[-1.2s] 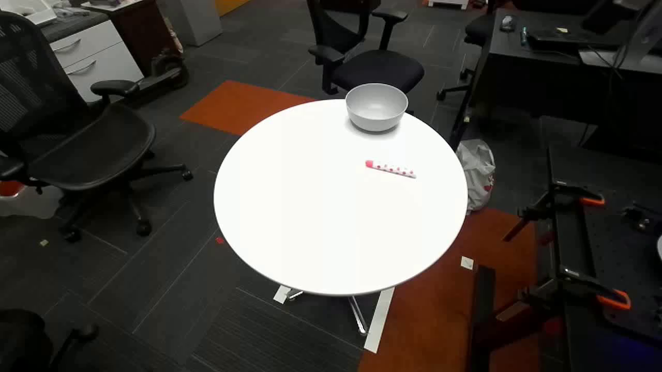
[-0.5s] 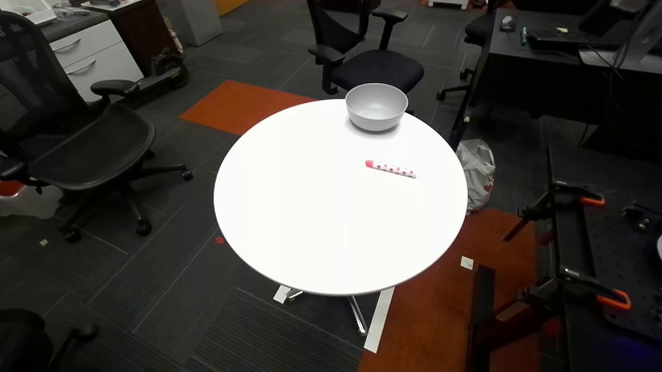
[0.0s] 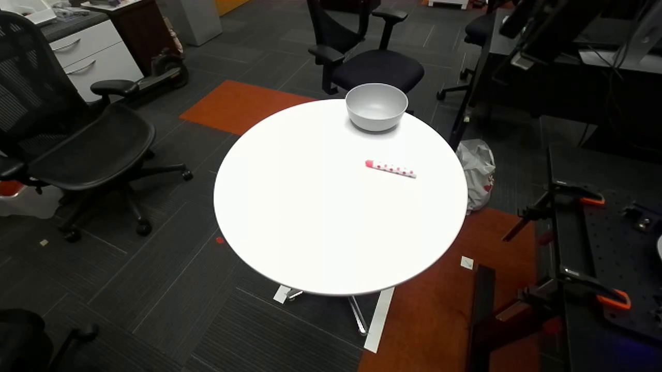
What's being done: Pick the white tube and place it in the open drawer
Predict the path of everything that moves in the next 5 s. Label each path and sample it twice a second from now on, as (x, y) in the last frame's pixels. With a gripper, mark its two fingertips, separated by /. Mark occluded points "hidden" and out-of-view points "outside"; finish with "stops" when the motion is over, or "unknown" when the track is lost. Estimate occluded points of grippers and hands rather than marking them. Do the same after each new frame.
white patterned tube with pink cap: (391, 168) (391, 168) (391, 168) (391, 168) (391, 168) (391, 168) (392, 168) (392, 167) (387, 154) (378, 116) (384, 62)
gripper: (506, 32)/(503, 74) (461, 85)/(454, 118) (440, 115)/(434, 145) (419, 128)/(414, 156) (403, 134)/(397, 161) (397, 141)/(390, 167) (395, 149)/(389, 172) (390, 159)/(387, 168) (384, 159)/(383, 164) (373, 111)/(371, 117) (380, 61)/(377, 66)

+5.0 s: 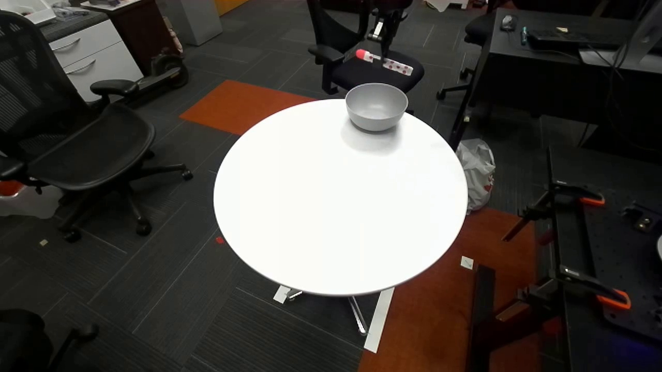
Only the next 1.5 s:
white patterned tube with pink cap: (384, 62) (380, 71) (375, 92) (372, 115)
gripper: (380, 61)/(377, 66) (377, 68)/(373, 73) (372, 87)/(369, 91) (374, 88)/(365, 98)

